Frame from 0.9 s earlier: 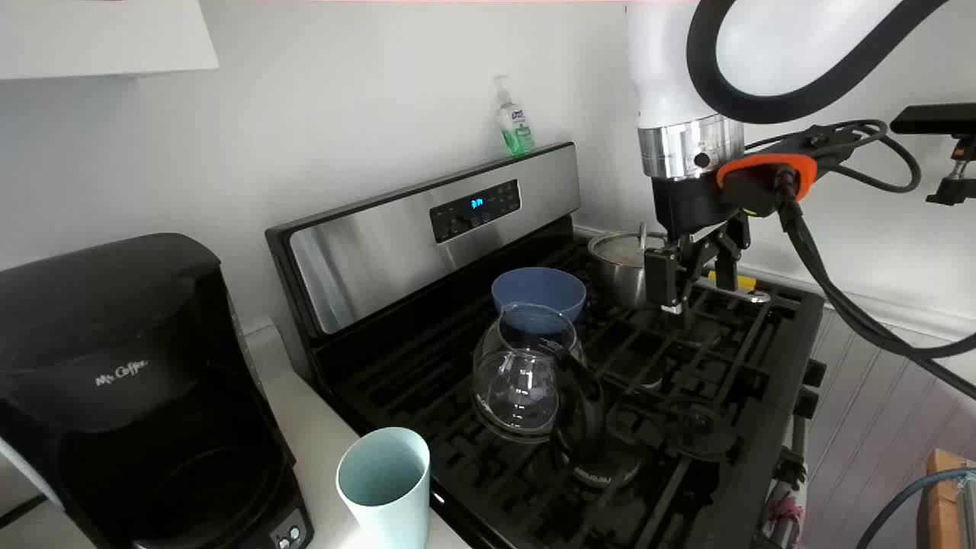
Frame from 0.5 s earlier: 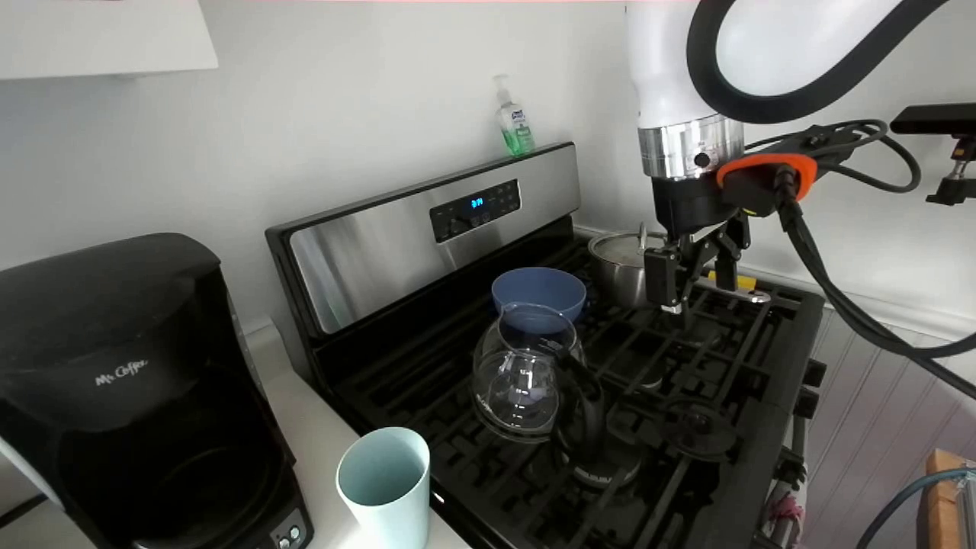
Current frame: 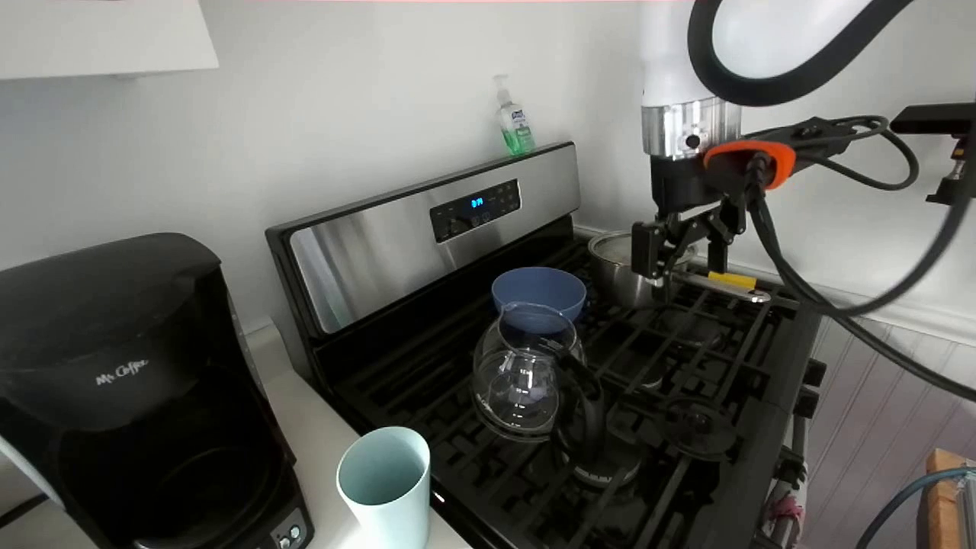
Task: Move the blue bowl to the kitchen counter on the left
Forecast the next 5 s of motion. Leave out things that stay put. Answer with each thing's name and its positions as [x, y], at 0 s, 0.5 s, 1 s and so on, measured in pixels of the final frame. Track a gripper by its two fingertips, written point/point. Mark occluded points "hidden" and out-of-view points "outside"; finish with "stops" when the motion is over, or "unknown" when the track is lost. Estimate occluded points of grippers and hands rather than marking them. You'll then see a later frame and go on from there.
blue bowl: [538, 302] [538, 302] [538, 302] [538, 302] [532, 301] [529, 300] [530, 287] [543, 241] [570, 210] [572, 273] [564, 369]
gripper: [714, 272]/[662, 300] [689, 237]/[633, 244] [666, 250]/[611, 250] [604, 294]/[558, 279] [575, 318]/[538, 305] [571, 320]/[556, 316] [574, 300]/[570, 300] [591, 251]/[586, 250] [627, 206]/[622, 206] [606, 258]/[602, 259] [581, 336]/[579, 338]

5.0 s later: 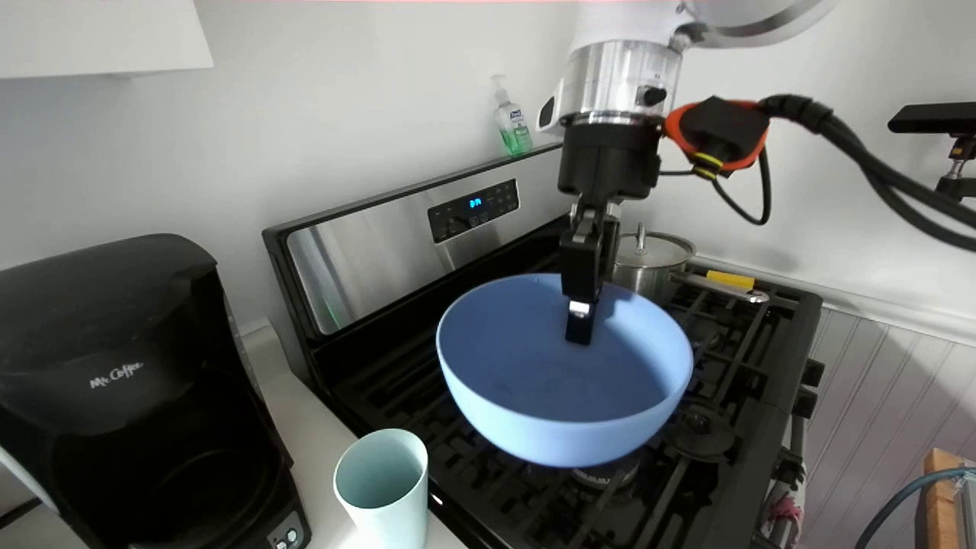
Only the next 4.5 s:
blue bowl: [564, 369] [541, 413] [444, 497] hidden hidden hidden hidden hidden hidden hidden
gripper: [581, 336]/[579, 338] [567, 375]/[565, 377] [504, 452]/[500, 455] [512, 543]/[508, 547] outside outside outside outside [529, 448]/[488, 514] [570, 334]/[508, 361]

